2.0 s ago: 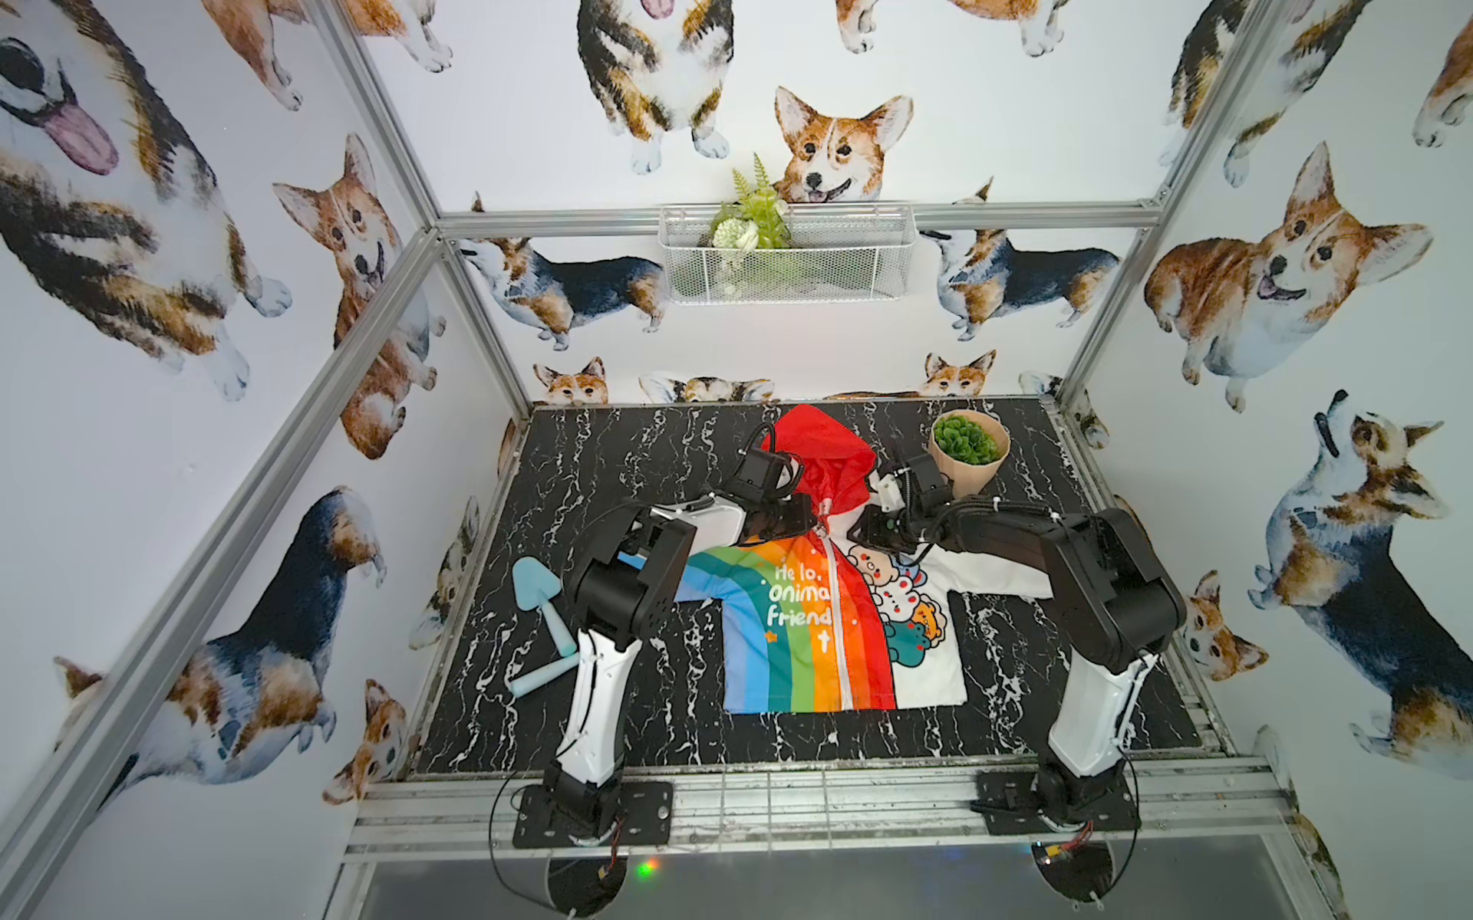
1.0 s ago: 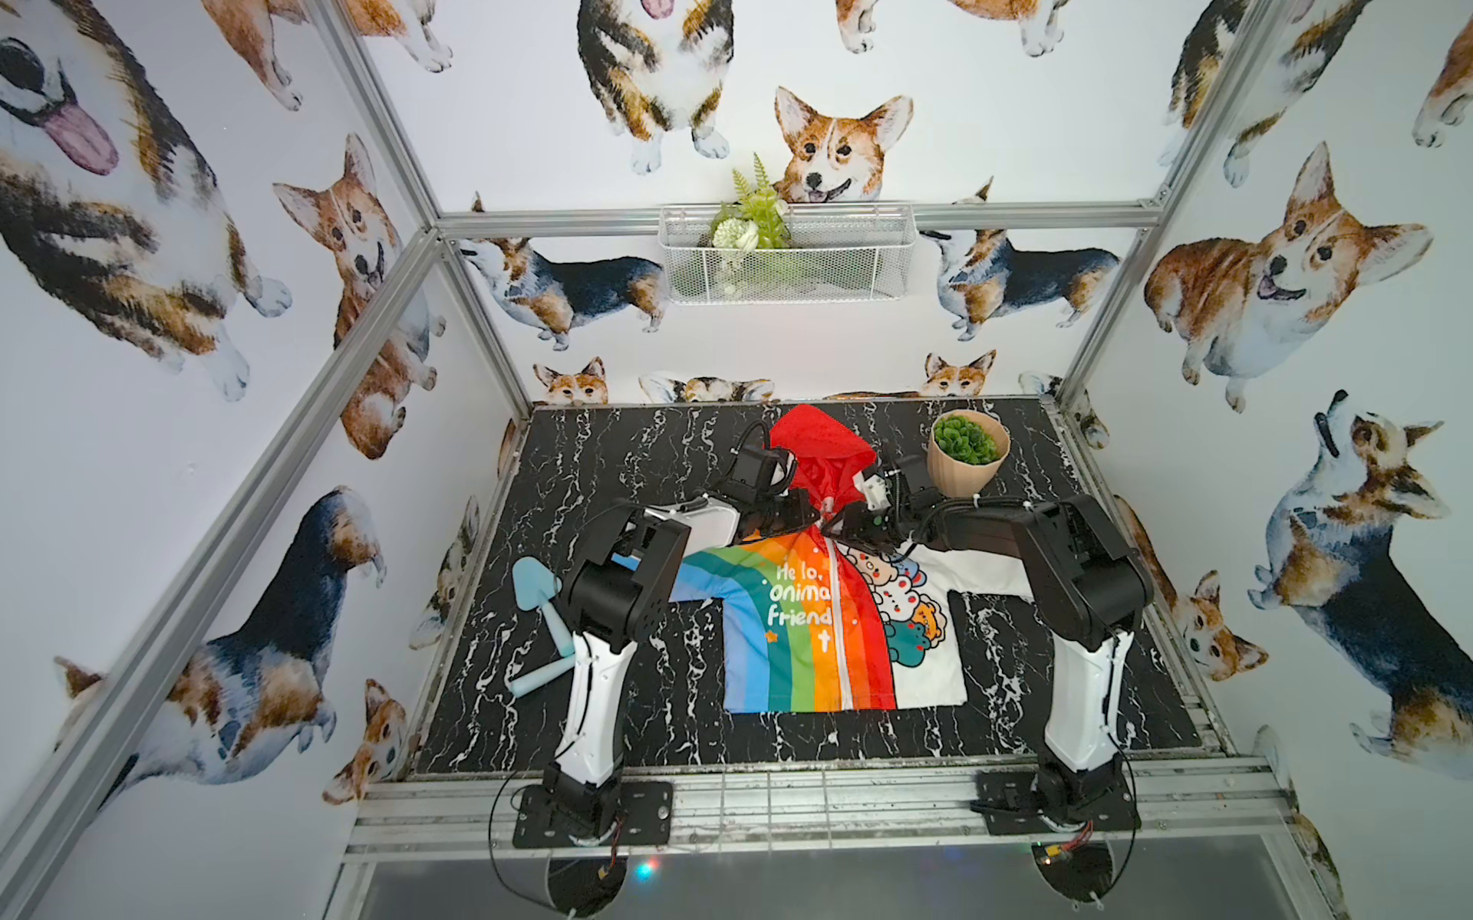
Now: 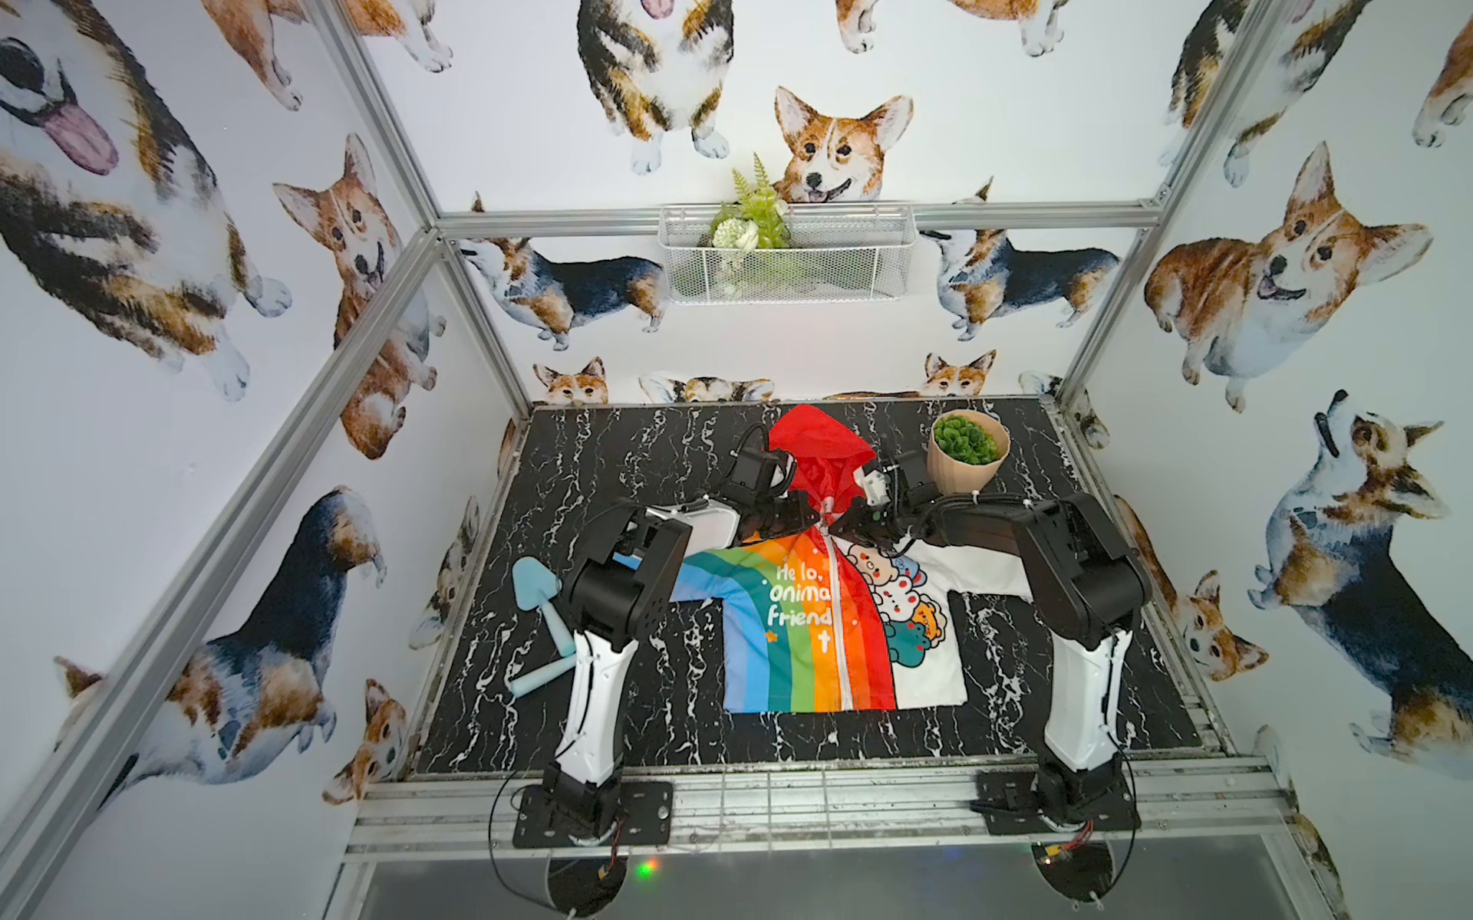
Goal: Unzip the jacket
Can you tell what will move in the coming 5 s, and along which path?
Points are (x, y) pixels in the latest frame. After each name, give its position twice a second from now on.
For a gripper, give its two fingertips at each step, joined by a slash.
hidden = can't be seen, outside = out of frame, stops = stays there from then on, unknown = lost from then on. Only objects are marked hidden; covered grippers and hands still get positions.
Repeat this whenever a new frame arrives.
robot's right gripper: (831, 529)/(831, 529) (835, 532)/(835, 532) (833, 530)/(840, 533) (826, 532)/(834, 536) (823, 531)/(829, 534) (826, 532)/(826, 532) (832, 534)/(832, 534) (832, 541)/(833, 541) (834, 549)/(834, 549) (836, 562)/(836, 562) (839, 575)/(839, 575)

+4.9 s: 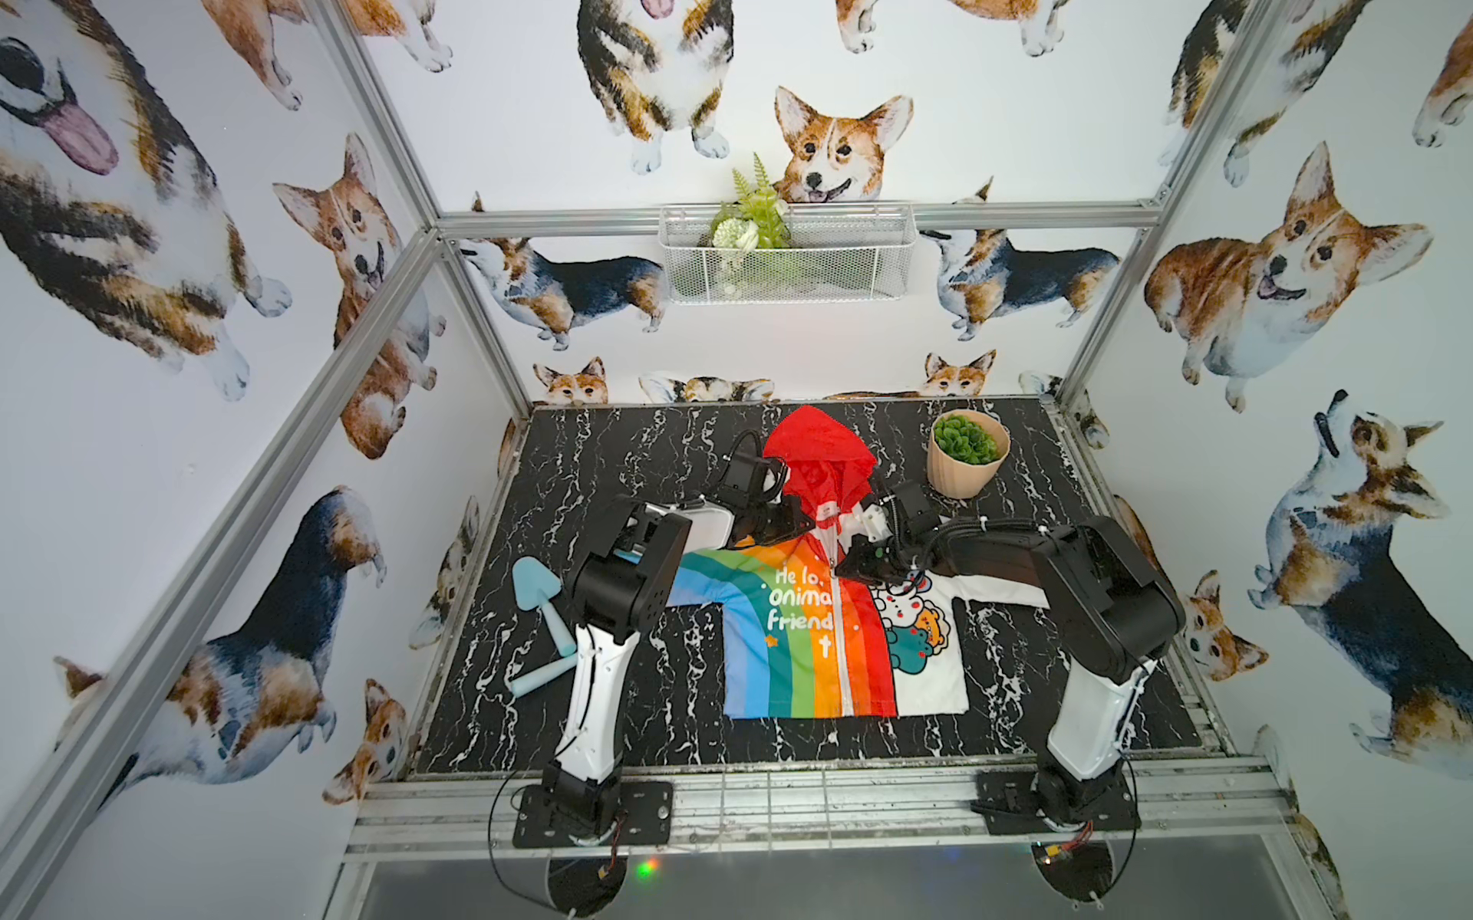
robot's left gripper: (812, 524)/(813, 523) (813, 518)/(813, 518) (811, 514)/(812, 514) (809, 508)/(809, 508) (809, 503)/(810, 503) (811, 495)/(812, 495) (811, 497)/(812, 497) (811, 497)/(812, 497) (811, 498)/(815, 497) (798, 470)/(839, 468) (794, 514)/(844, 521)
robot's right gripper: (838, 572)/(838, 572) (841, 585)/(841, 585) (841, 595)/(841, 595) (845, 612)/(845, 612) (850, 633)/(850, 633) (861, 658)/(861, 658) (871, 676)/(871, 676) (873, 691)/(873, 691) (878, 696)/(878, 696) (894, 653)/(919, 651) (921, 627)/(948, 631)

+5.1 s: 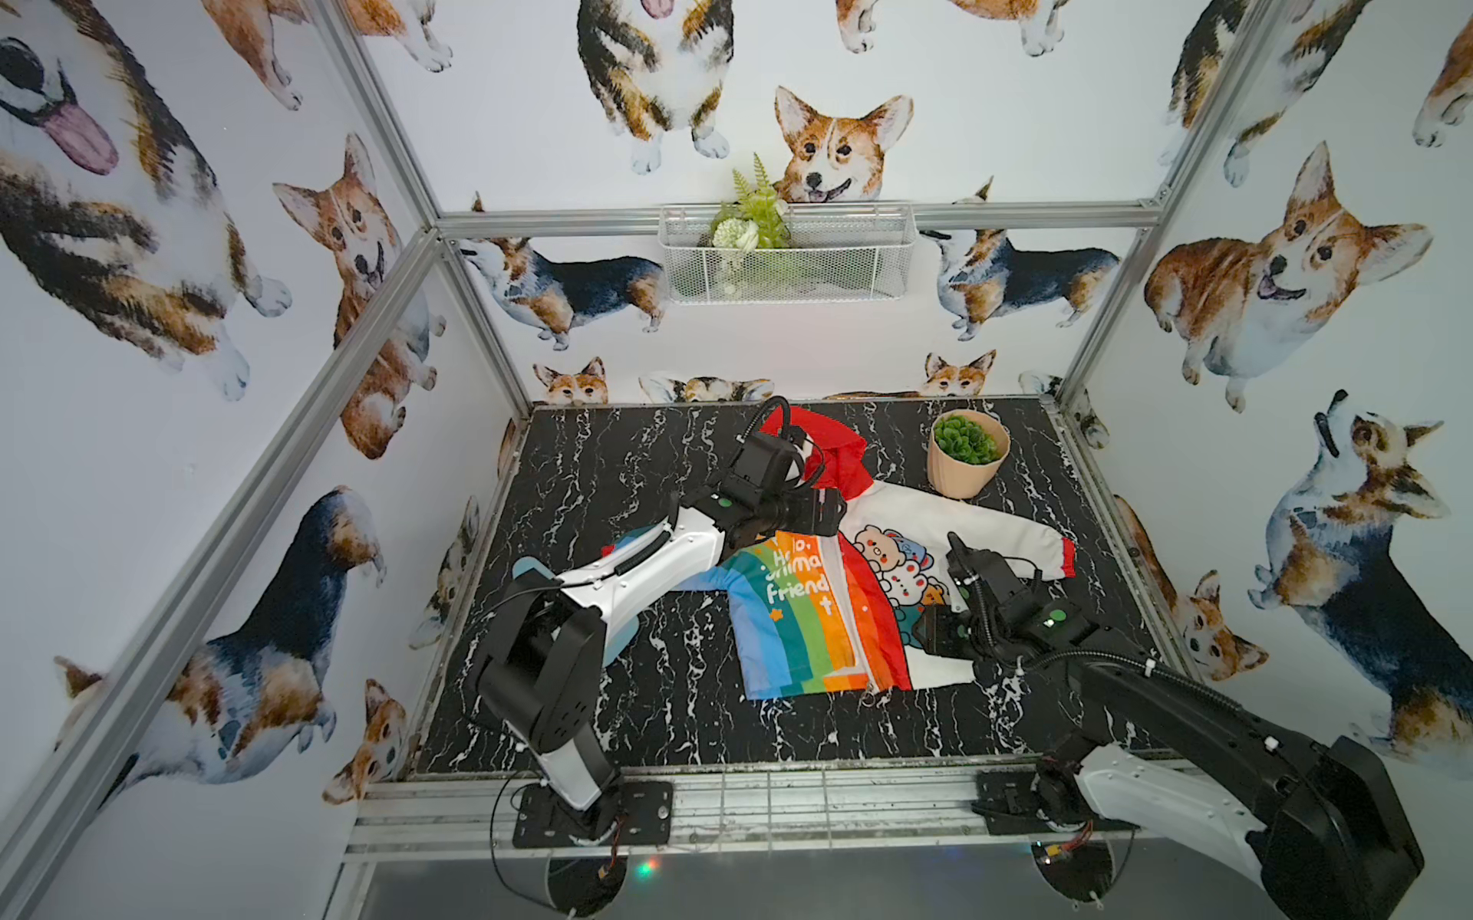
robot's left gripper: (795, 501)/(846, 508) (728, 616)/(773, 619) (729, 678)/(763, 678) (744, 692)/(747, 692) (724, 706)/(756, 707) (701, 599)/(727, 594) (748, 503)/(764, 499) (755, 511)/(770, 508) stops
robot's right gripper: (913, 630)/(936, 633) (878, 630)/(894, 630) (953, 631)/(986, 641) (957, 649)/(983, 658) (952, 641)/(973, 648) (866, 652)/(875, 651) (837, 678)/(848, 676) stops

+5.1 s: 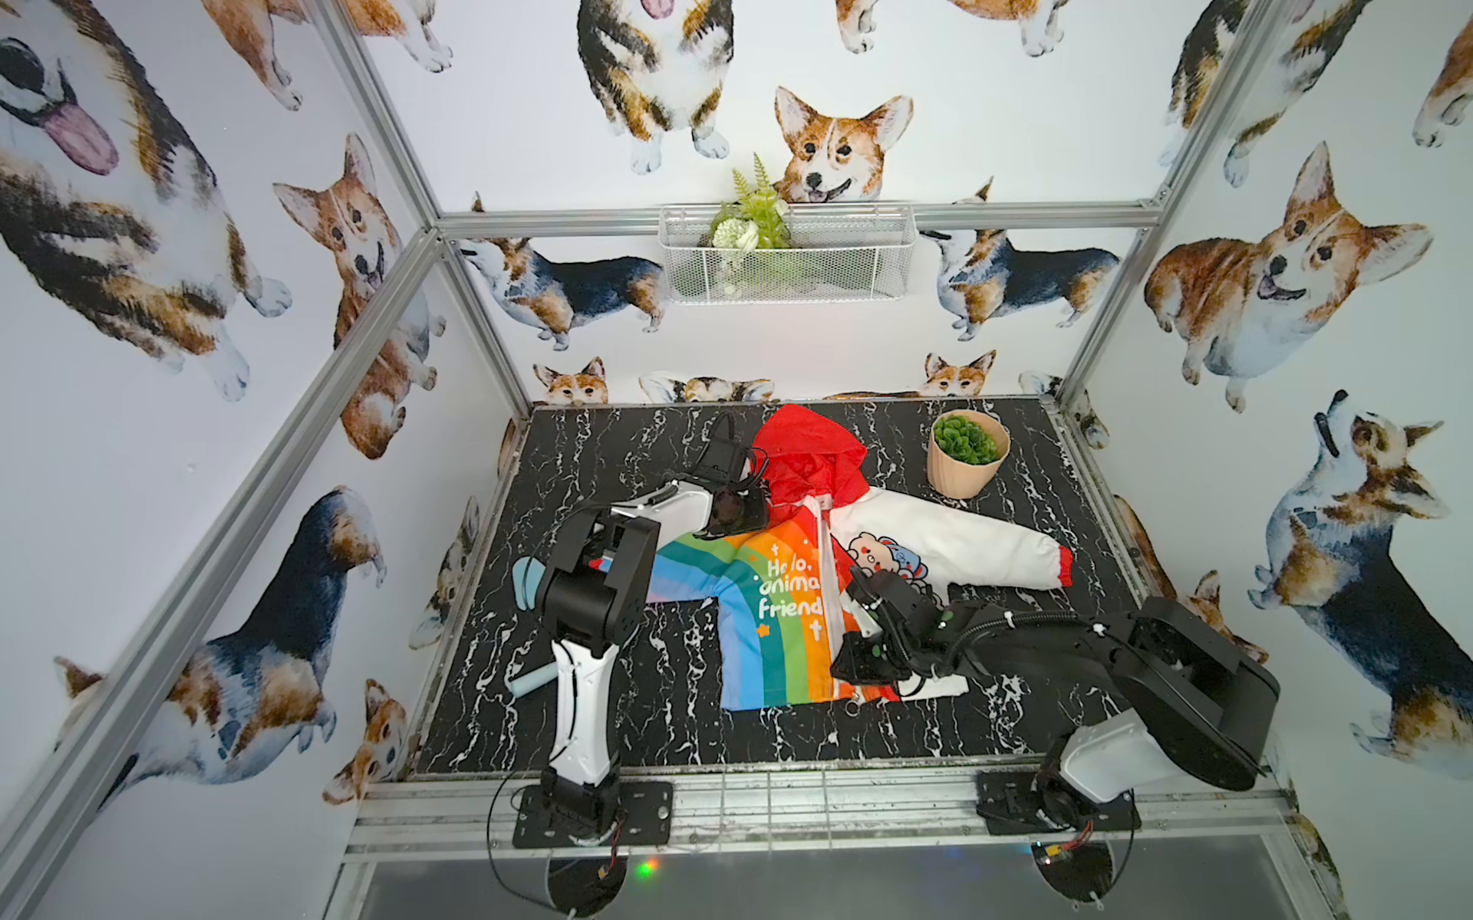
robot's left gripper: (754, 520)/(769, 517) (754, 520)/(769, 517) (754, 517)/(769, 515) (753, 516)/(769, 513) (700, 505)/(726, 498) (610, 558)/(626, 546) (617, 544)/(633, 533) (613, 543)/(628, 532) (595, 552)/(609, 539) (581, 546)/(621, 510) (717, 501)/(752, 496)
robot's right gripper: (833, 672)/(839, 672) (834, 672)/(835, 672) (837, 670)/(837, 670) (840, 677)/(844, 678) (938, 565)/(959, 573) (1002, 542)/(1012, 550) (1021, 535)/(1028, 543) (1028, 540)/(1033, 546) (1031, 537)/(1035, 542) (1040, 529)/(1049, 540) (940, 517)/(950, 521)

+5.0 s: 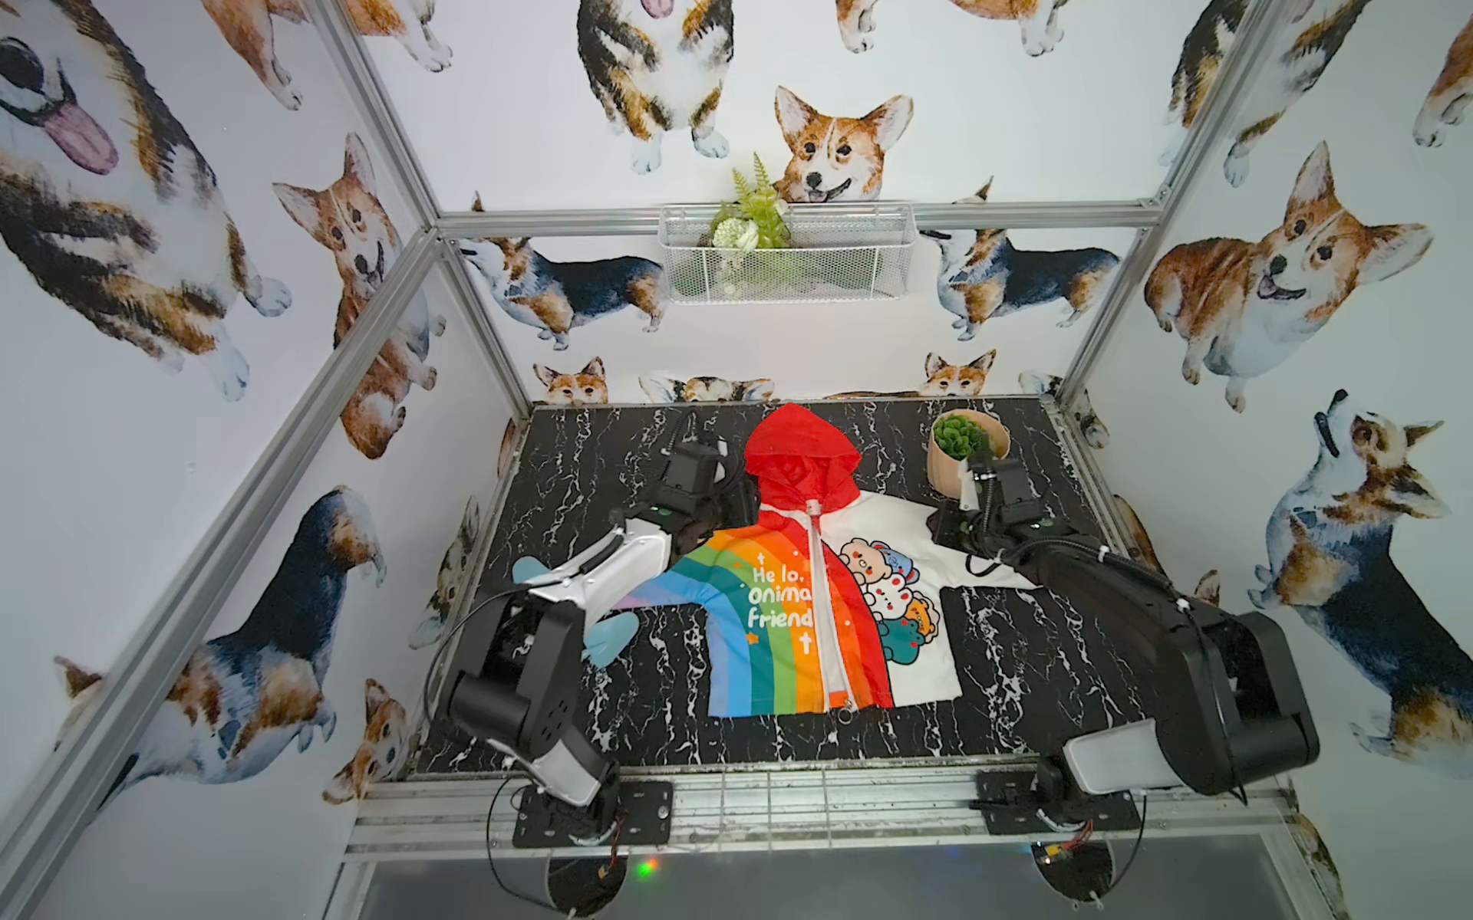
robot's left gripper: (727, 501)/(760, 497) (767, 520)/(781, 519) (750, 513)/(762, 510) (744, 512)/(769, 507) (670, 498)/(724, 490) (573, 542)/(633, 529) (587, 545)/(645, 542) (598, 529)/(653, 528) stops
robot's right gripper: (930, 520)/(940, 523) (876, 527)/(884, 527) (882, 520)/(889, 521) (880, 526)/(891, 528) (928, 507)/(982, 518) (1019, 508)/(1078, 530) (1008, 525)/(1066, 536) (990, 524)/(1047, 532) (990, 536)/(1047, 544) (985, 528)/(1040, 535) (985, 528)/(1039, 535)

